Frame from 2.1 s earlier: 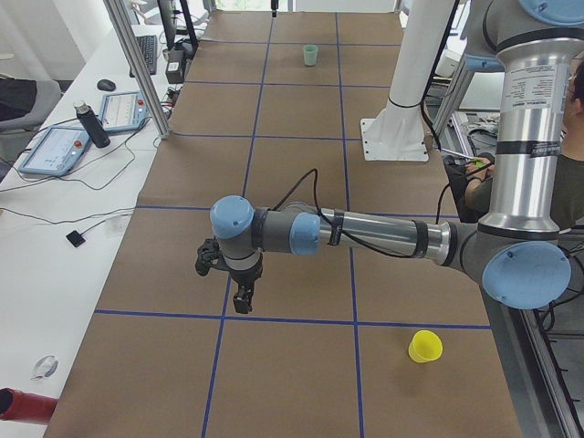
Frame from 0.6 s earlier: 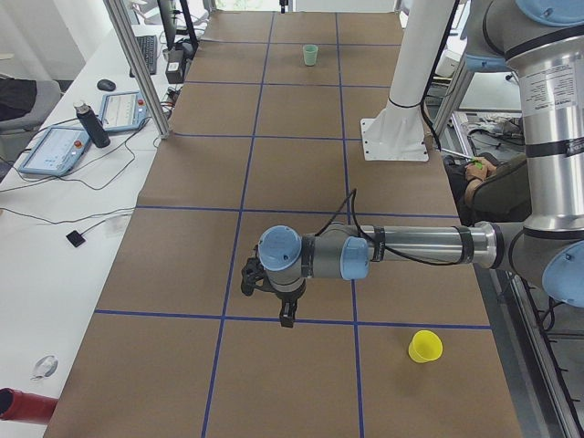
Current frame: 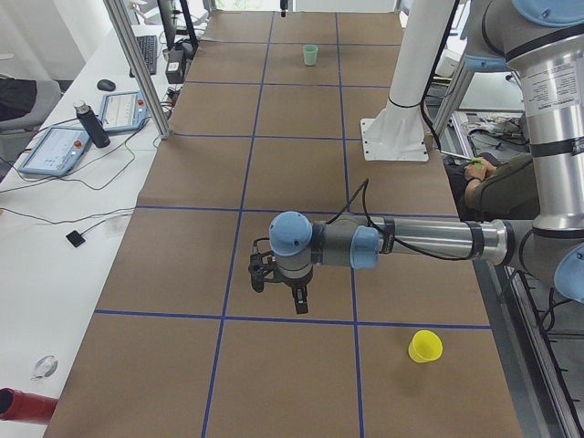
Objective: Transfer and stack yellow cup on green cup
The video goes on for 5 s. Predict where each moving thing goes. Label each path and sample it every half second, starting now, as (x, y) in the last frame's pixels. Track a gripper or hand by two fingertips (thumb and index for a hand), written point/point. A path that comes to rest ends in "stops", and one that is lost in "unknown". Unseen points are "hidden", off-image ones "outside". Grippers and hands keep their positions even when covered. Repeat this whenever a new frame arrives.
robot's left gripper: (302, 306)/(299, 275) (310, 290)/(300, 263) (327, 296)/(311, 274) (345, 311)/(323, 294) (369, 322)/(342, 313) (392, 308)/(361, 310) (411, 313)/(380, 318) (419, 326)/(390, 332) (434, 324)/(405, 331) (436, 334)/(407, 341) (437, 344)/(407, 351)
robot's right gripper: (285, 21)/(287, 15) (286, 26)/(288, 20) (287, 26)/(289, 21) (288, 27)/(289, 22) (288, 27)/(290, 22) (289, 28)/(290, 23) (290, 30)/(291, 25) stops

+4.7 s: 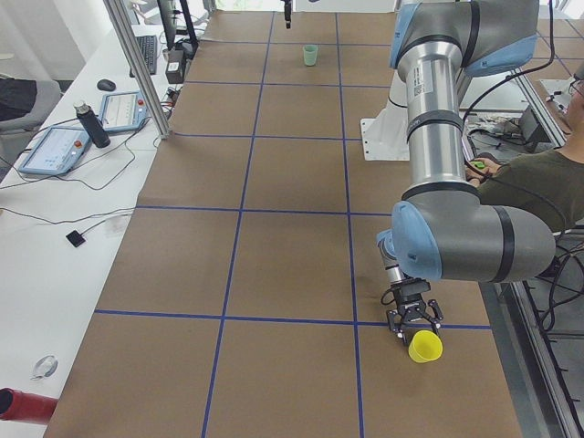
yellow cup: (425, 347) (427, 351) (429, 356) (420, 355) (400, 351) (380, 346) (316, 312) (273, 269) (259, 208) (251, 142) (264, 113)
person's right hand: (479, 166)/(470, 162) (481, 165)/(473, 162) (483, 165)/(476, 161) outside outside outside outside (565, 113)/(570, 104) (555, 112)/(559, 103) (543, 111)/(545, 101) (561, 106)/(566, 95)
robot's left gripper: (437, 338)/(407, 345) (436, 346)/(408, 353) (435, 356)/(413, 360) (442, 364)/(417, 368) (432, 365)/(406, 369) (394, 352)/(370, 352) (329, 322)/(308, 317) (273, 267)/(258, 258) (234, 200)/(228, 188) (249, 154)/(251, 142) (264, 124)/(270, 113)
robot's right gripper: (290, 33)/(291, 28) (290, 33)/(291, 28) (290, 33)/(291, 27) (290, 33)/(291, 28) (289, 34)/(291, 29) (288, 35)/(289, 30) (286, 35)/(288, 30) (281, 35)/(283, 29) (276, 39)/(278, 32) (271, 54)/(274, 47) (268, 78)/(273, 71)

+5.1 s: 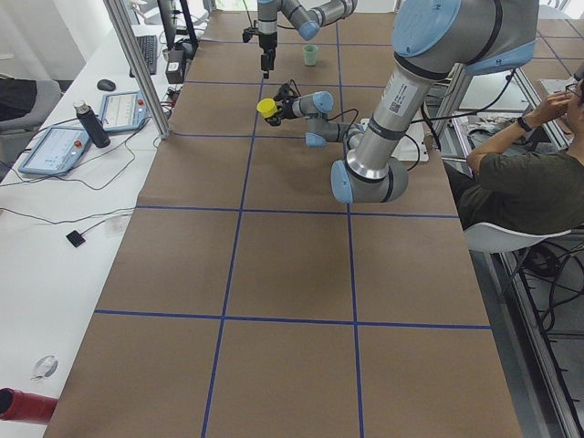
yellow cup: (267, 108) (274, 103) (277, 101) (278, 101) (278, 101) (278, 101) (278, 101) (278, 101) (279, 97) (281, 81) (283, 66)
person's right hand: (567, 105)/(572, 94) (564, 102)/(569, 92) (548, 109)/(550, 101) (527, 125)/(526, 119) (510, 143)/(504, 138) (493, 161)/(483, 157) (488, 166)/(478, 162) stops
robot's left gripper: (267, 120)/(274, 110) (275, 113)/(285, 105) (274, 111)/(285, 105) (274, 110)/(285, 105) (273, 110)/(284, 105) (274, 112)/(285, 106) (275, 112)/(286, 106) (275, 112)/(286, 106) (275, 111)/(286, 105) (274, 109)/(289, 101) (275, 108)/(290, 100)
robot's right gripper: (268, 82)/(273, 74) (269, 88)/(272, 81) (275, 94)/(277, 86) (280, 98)/(281, 90) (281, 99)/(283, 91) (281, 100)/(283, 93) (282, 100)/(283, 95) (283, 101)/(284, 98) (283, 99)/(283, 99) (273, 88)/(273, 88) (277, 66)/(277, 66)

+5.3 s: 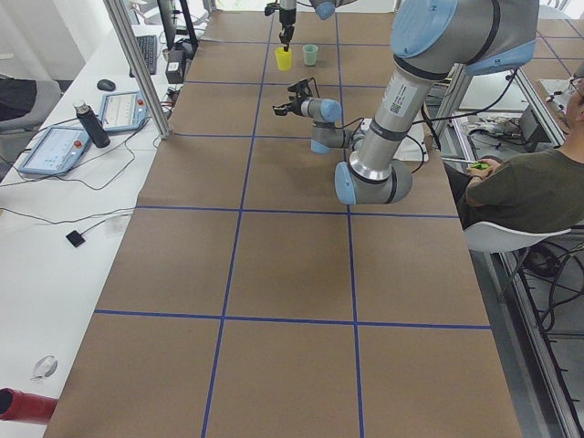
yellow cup: (284, 58) (298, 45) (306, 40) (309, 40) (309, 45) (310, 50) stops
robot's left gripper: (275, 108)/(290, 99) (275, 108)/(290, 100) (275, 110)/(290, 101) (274, 110)/(289, 101) (274, 109)/(289, 101) (275, 109)/(289, 100) (270, 113)/(284, 104) (243, 134)/(254, 120) (208, 163)/(217, 146) (189, 207)/(199, 186) (190, 260)/(203, 235)
robot's right gripper: (286, 56)/(287, 56) (304, 41)/(304, 40) (311, 37)/(312, 37) (313, 37)/(313, 37) (314, 37)/(314, 37) (313, 39)/(314, 38) (309, 41)/(315, 36) (302, 44)/(311, 37) (289, 46)/(298, 39) (275, 34)/(283, 28) (273, 24)/(278, 17)

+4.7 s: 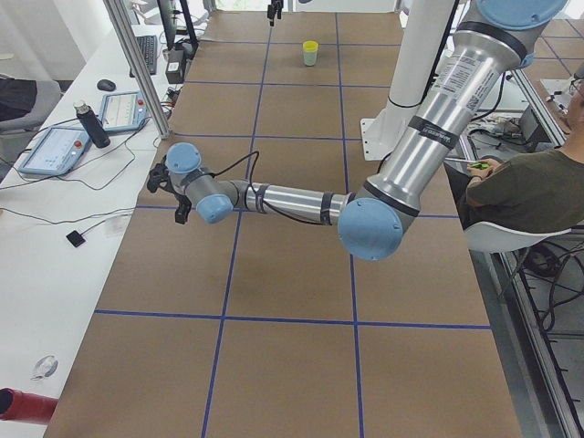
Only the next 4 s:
robot's left gripper: (185, 225)/(195, 201) (196, 283)/(211, 257) (208, 302)/(227, 275) (255, 306)/(271, 278) (262, 309)/(277, 280) (261, 308)/(276, 280) (260, 306)/(276, 278) (263, 309)/(276, 280) (266, 313)/(276, 282)
robot's right gripper: (274, 29)/(280, 23) (273, 21)/(278, 15) (274, 19)/(278, 13) (277, 19)/(280, 12) (283, 17)/(284, 10) stops

